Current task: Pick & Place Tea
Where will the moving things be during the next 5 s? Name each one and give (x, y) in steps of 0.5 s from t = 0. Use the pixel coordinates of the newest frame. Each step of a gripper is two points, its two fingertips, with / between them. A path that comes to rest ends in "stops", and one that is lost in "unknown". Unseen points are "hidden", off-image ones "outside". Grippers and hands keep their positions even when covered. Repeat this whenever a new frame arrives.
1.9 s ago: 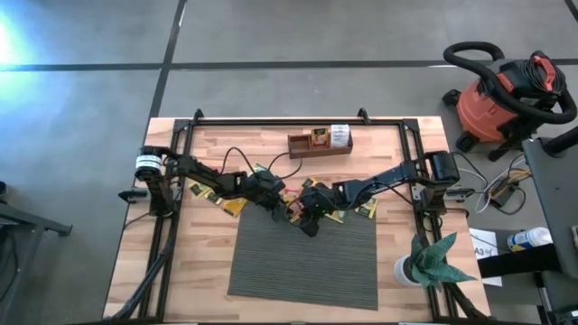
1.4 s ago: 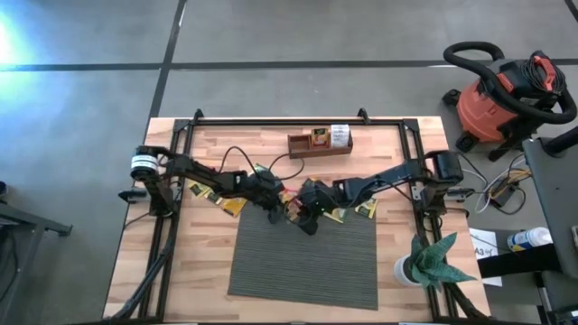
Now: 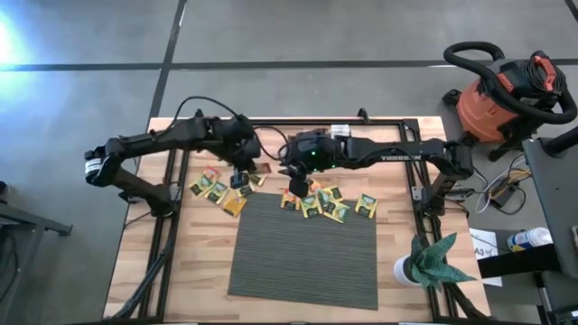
orange tea bag: (262, 169) (275, 172) (276, 172) (279, 158) (282, 143) (282, 134) (278, 133) (278, 137) (278, 141) (280, 139) (280, 132)
robot's left gripper: (256, 170)/(256, 170) (268, 174)/(268, 174) (272, 174)/(272, 174) (276, 171)/(276, 172) (261, 148)/(263, 153) (251, 140)/(253, 143) (267, 140)/(268, 142) (277, 142)/(278, 144) (277, 141)/(277, 141) (270, 142)/(270, 142) (252, 134)/(252, 134)
robot's right gripper: (279, 171)/(280, 165) (278, 170)/(279, 162) (280, 173)/(282, 164) (282, 172)/(282, 172) (290, 159)/(290, 159) (288, 133)/(288, 133) (283, 133)/(283, 133) (283, 134)/(283, 134) (282, 139)/(283, 139) (285, 134)/(285, 134) (288, 120)/(288, 120)

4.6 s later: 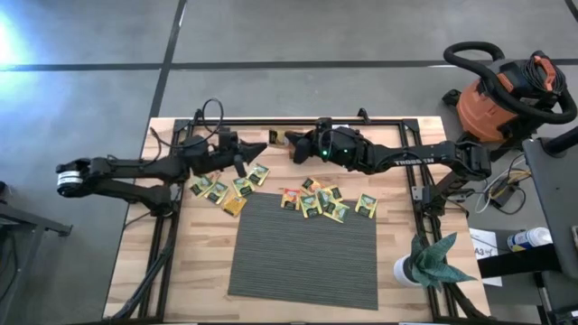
orange tea bag: (280, 138) (280, 131) (281, 123) (281, 123) (282, 124) (283, 130) (288, 145) (292, 160) (296, 163) (300, 166) (301, 165)
robot's left gripper: (267, 145)/(267, 145) (248, 132)/(248, 132) (270, 130)/(268, 129) (273, 129)/(271, 129) (276, 129)/(275, 129) (276, 128)/(276, 128) (280, 142)/(280, 142) (287, 159)/(287, 159) (294, 164)/(294, 164) stops
robot's right gripper: (286, 133)/(286, 133) (288, 119)/(288, 119) (289, 117)/(289, 117) (288, 119)/(288, 119) (288, 120)/(288, 120) (287, 125)/(288, 125) (296, 139)/(302, 133) (307, 162)/(310, 153) (304, 165)/(304, 155) (301, 165)/(301, 159) (301, 162)/(301, 162)

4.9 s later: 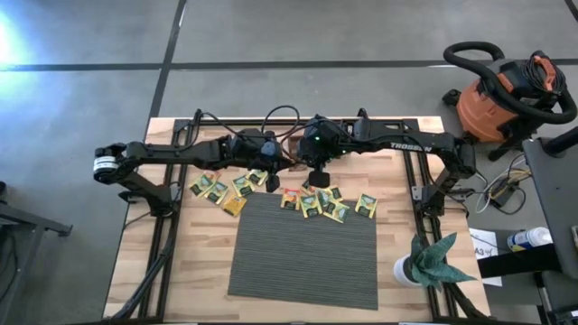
orange tea bag: (301, 165) (309, 155) (317, 141) (317, 141) (318, 139) hidden hidden (319, 138) stops
grey placemat: (305, 251) (305, 251) (305, 251) (305, 251) (305, 251) (305, 251) (305, 251) (305, 251) (307, 253) (310, 257) (314, 260)
robot's left gripper: (295, 165)/(295, 165) (288, 150)/(291, 154) (286, 161)/(289, 165) (282, 161)/(285, 165) (282, 162)/(285, 166) (277, 165)/(280, 169) (268, 187)/(270, 193) (277, 192)/(277, 198) (289, 194)/(288, 200) (288, 202)/(286, 208) (287, 207)/(287, 212)
robot's right gripper: (301, 163)/(301, 162) (311, 150)/(311, 150) (318, 139)/(318, 139) (320, 141)/(320, 141) (320, 137)/(320, 135) (322, 128)/(322, 122) (310, 169)/(310, 165) (301, 210)/(300, 205) (303, 217)/(302, 212) (308, 213)/(308, 207) (308, 213)/(308, 208)

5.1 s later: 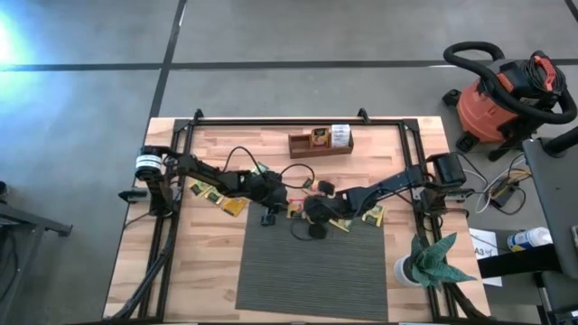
orange tea bag: (296, 209) (295, 208) (295, 208) (296, 207) (296, 207) (295, 207) (295, 207) (296, 200) (296, 190) (290, 147) (282, 127)
robot's left gripper: (287, 207)/(287, 212) (287, 206)/(286, 212) (287, 206)/(286, 211) (285, 207)/(284, 212) (286, 206)/(286, 212) (286, 206)/(286, 212) (286, 206)/(285, 212) (286, 206)/(286, 212) (279, 192)/(280, 197) (264, 156)/(266, 156) (271, 146)/(271, 144)
robot's right gripper: (306, 212)/(308, 207) (300, 209)/(304, 207) (300, 211)/(304, 210) (299, 205)/(305, 206) (296, 204)/(302, 204) (301, 204)/(304, 204) (296, 205)/(303, 204) (298, 202)/(299, 201) (297, 192)/(297, 192) (294, 143)/(294, 143) (288, 126)/(288, 126)

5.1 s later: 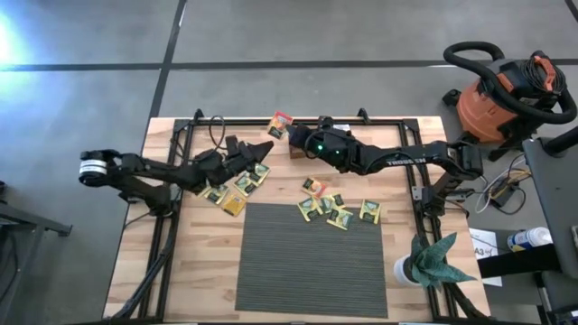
orange tea bag: (280, 125) (280, 124) (279, 123) (279, 124) (279, 124) (280, 124) (290, 129) (300, 134) (314, 137) (319, 138) (312, 143)
robot's left gripper: (273, 144)/(273, 142) (272, 136)/(271, 135) (271, 135)/(271, 133) (273, 131)/(274, 129) (280, 130)/(280, 129) (279, 127)/(280, 127) (281, 128)/(281, 128) (294, 140)/(294, 140) (309, 136)/(309, 136) (315, 130)/(315, 130) (307, 143)/(307, 143)
robot's right gripper: (287, 125)/(287, 125) (287, 125)/(287, 125) (287, 123)/(287, 123) (286, 124)/(286, 124) (286, 125)/(286, 125) (287, 126)/(287, 126) (296, 134)/(299, 134) (333, 155)/(339, 151) (353, 169)/(356, 167) (353, 174)/(356, 173) (351, 168)/(354, 166)

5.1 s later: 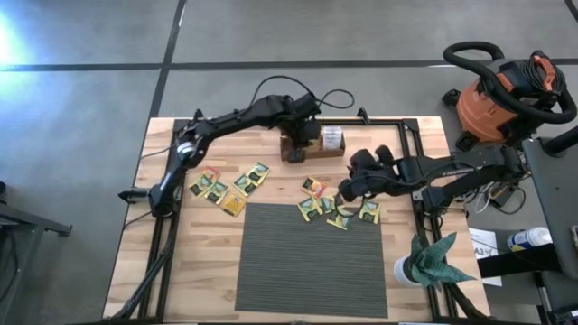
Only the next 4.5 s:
orange tea bag: (311, 144) (310, 154) (309, 164) (309, 172) (307, 171) (305, 169) (305, 168) (304, 167) (301, 155) (309, 145)
robot's left gripper: (306, 145)/(306, 145) (297, 162)/(297, 162) (301, 168)/(301, 168) (302, 170)/(302, 170) (301, 167)/(301, 169) (294, 165)/(294, 170) (294, 162)/(295, 167) (297, 164)/(297, 165) (295, 160)/(295, 160) (305, 139)/(305, 139)
robot's right gripper: (348, 167)/(351, 165) (324, 162)/(327, 155) (313, 177)/(315, 167) (311, 175)/(312, 172) (311, 173)/(311, 173) (310, 171)/(310, 171) (310, 171)/(310, 171) (309, 170)/(309, 170) (316, 161)/(318, 160) (336, 157)/(341, 153)

